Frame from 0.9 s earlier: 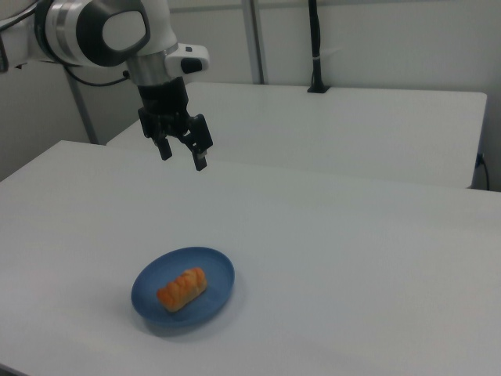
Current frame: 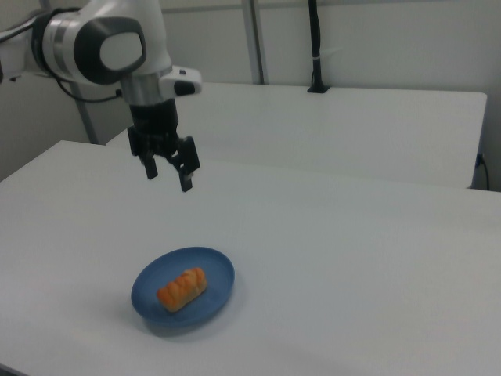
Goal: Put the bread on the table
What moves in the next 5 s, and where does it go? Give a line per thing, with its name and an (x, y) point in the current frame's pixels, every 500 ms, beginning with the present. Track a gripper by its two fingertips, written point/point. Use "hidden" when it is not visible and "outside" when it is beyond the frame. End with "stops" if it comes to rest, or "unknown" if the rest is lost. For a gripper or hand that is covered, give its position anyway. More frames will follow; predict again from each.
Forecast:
golden bread roll: (182, 289) (182, 289) (182, 289) (182, 289) (183, 288) (190, 280) (235, 272) (281, 263) (321, 272) (349, 312) (378, 351)
gripper: (188, 188)/(156, 177) (172, 242)/(141, 232) (170, 261)/(140, 250) (178, 272)/(151, 260) (187, 296)/(168, 287) (184, 283)/(180, 281) (192, 231)/(190, 230) (255, 232)/(250, 231) (340, 278)/(333, 277) (373, 330)/(359, 328) (387, 357)/(354, 353)

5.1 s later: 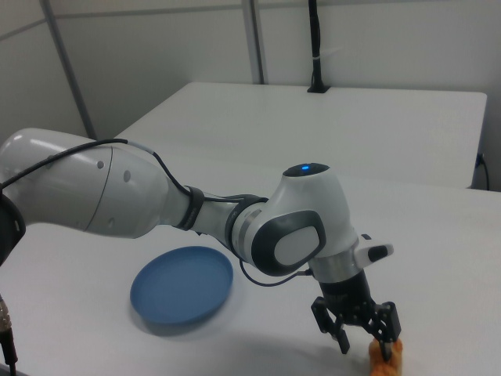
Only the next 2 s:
gripper: (387, 357)/(350, 352) (396, 341)/(349, 335) (347, 266)/(307, 256) (260, 208)/(227, 199) (210, 190)/(179, 183)

